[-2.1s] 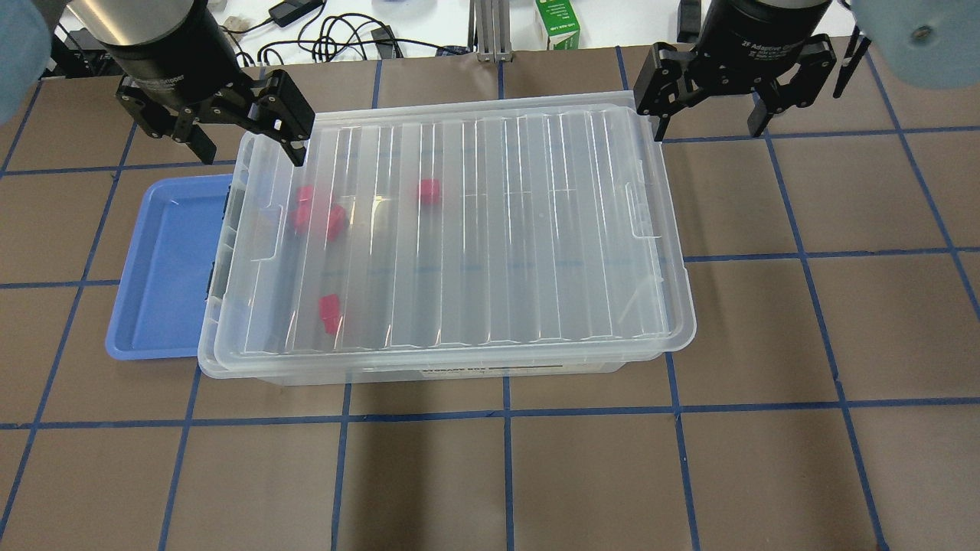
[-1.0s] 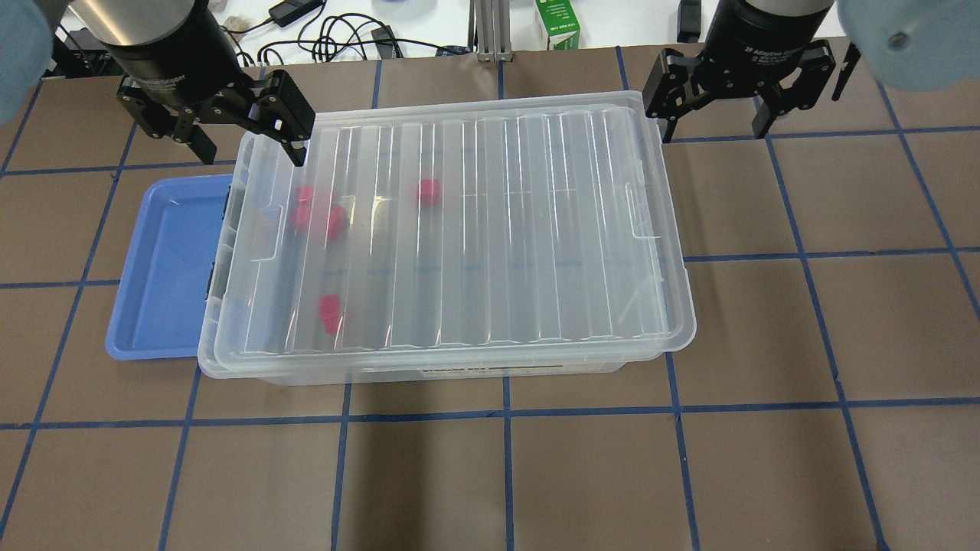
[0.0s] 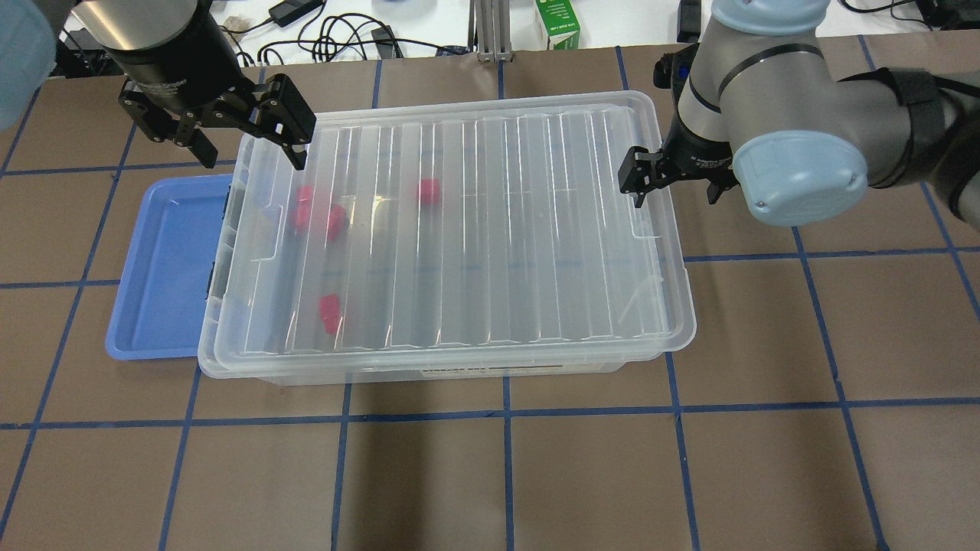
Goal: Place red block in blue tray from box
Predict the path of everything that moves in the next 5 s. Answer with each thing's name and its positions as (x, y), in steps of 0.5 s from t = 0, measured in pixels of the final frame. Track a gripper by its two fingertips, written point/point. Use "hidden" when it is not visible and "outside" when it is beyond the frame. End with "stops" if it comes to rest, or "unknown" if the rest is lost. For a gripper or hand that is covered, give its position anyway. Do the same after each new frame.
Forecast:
clear plastic box lid: (447, 230) (473, 227) (500, 225) (529, 223) (561, 221) (594, 219) stops
robot's left gripper: (218, 161)/(299, 162) (217, 161)/(299, 162) (217, 160)/(299, 161) (217, 160)/(298, 160) (219, 164)/(299, 163) (247, 192)/(319, 182) (279, 246)/(341, 225) (285, 276)/(344, 253) (293, 293)/(349, 269) (301, 310)/(355, 287) (308, 318)/(361, 296)
robot's right gripper: (635, 203)/(703, 199) (638, 209)/(704, 205) (688, 202)/(757, 197) (750, 199)/(822, 194) (778, 195)/(853, 192) (799, 194)/(875, 191) (788, 181)/(865, 181) (737, 125)/(825, 134) (664, 132)/(753, 142) stops

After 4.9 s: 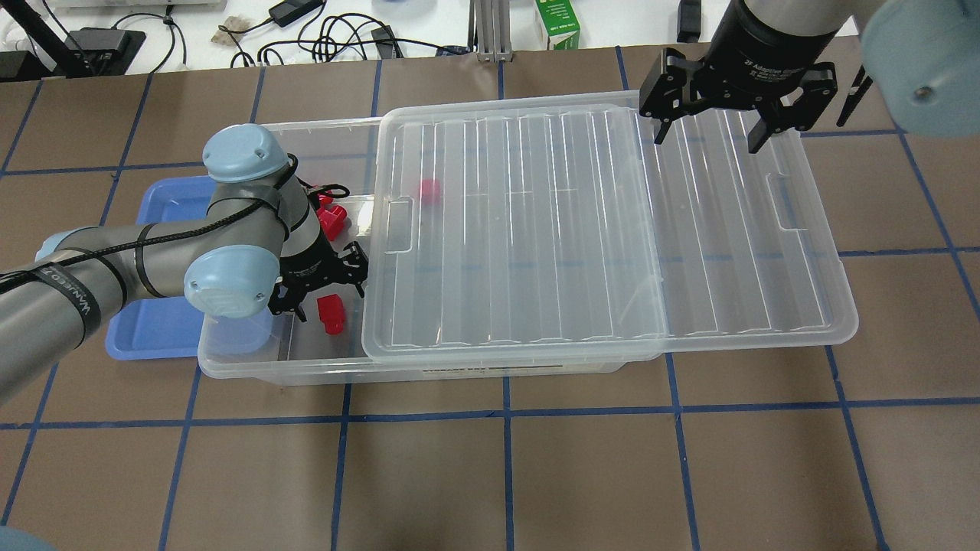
clear plastic box lid: (594, 219) (594, 219) (594, 219) (594, 219) (594, 219) (594, 219) (594, 219) (594, 219) (588, 219) (577, 219) (550, 220)
red block: (331, 314) (331, 314) (331, 313) (328, 304) (305, 257) (279, 221) (212, 217) (168, 241) (166, 269) (189, 281) (203, 285)
robot's left gripper: (306, 315)/(359, 293) (307, 323)/(357, 303) (310, 325)/(354, 307) (323, 311)/(342, 303) (301, 266)/(324, 259) (257, 221)/(282, 217) (185, 219)/(210, 218) (138, 253)/(160, 253) (156, 271)/(176, 271) (164, 279)/(183, 279) (156, 277)/(191, 277)
robot's right gripper: (659, 133)/(747, 141) (660, 133)/(747, 141) (659, 133)/(747, 141) (658, 133)/(745, 142) (660, 133)/(747, 141) (724, 120)/(811, 121) (868, 139)/(951, 136) (852, 198)/(925, 195) (836, 217)/(904, 215) (820, 216)/(889, 216) (769, 215)/(835, 214)

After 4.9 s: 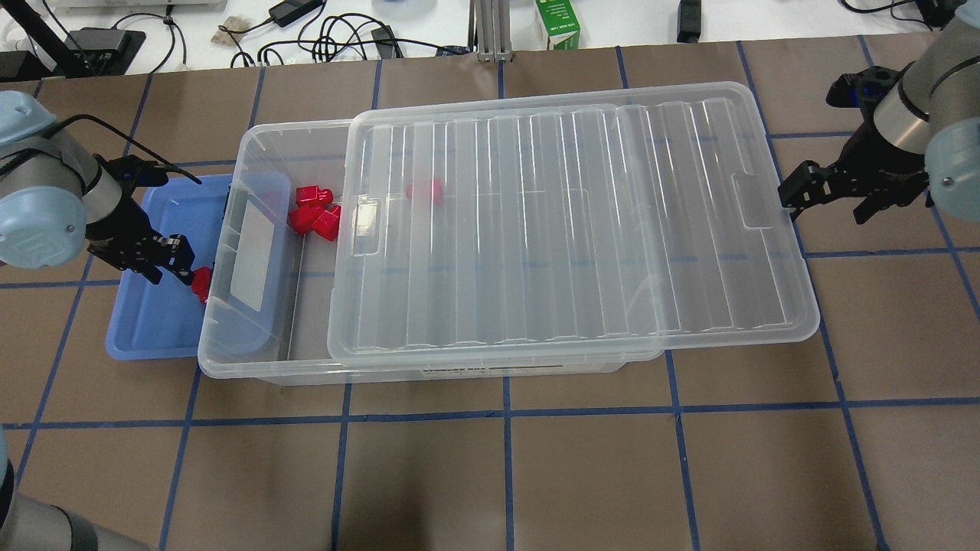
clear plastic box lid: (560, 219) (515, 223) (455, 228) stops
robot's left gripper: (161, 280)/(191, 280) (129, 256)/(184, 256) (111, 224)/(174, 223) (140, 202)/(211, 205) (194, 195)/(270, 199) (204, 191)/(282, 195) (209, 190)/(287, 193) stops
robot's right gripper: (782, 215)/(849, 214) (723, 213)/(789, 213) (681, 212)/(747, 213) (689, 159)/(762, 160) (660, 126)/(750, 128) (644, 138)/(733, 138) (639, 121)/(725, 119) stops

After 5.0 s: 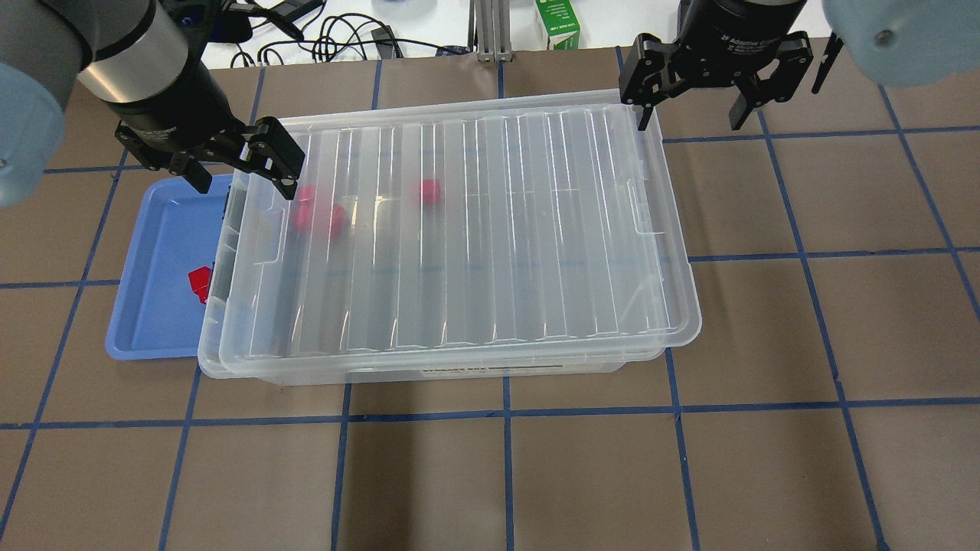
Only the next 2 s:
robot's left gripper: (214, 187)/(291, 192) (206, 178)/(285, 182) (197, 173)/(278, 173) stops

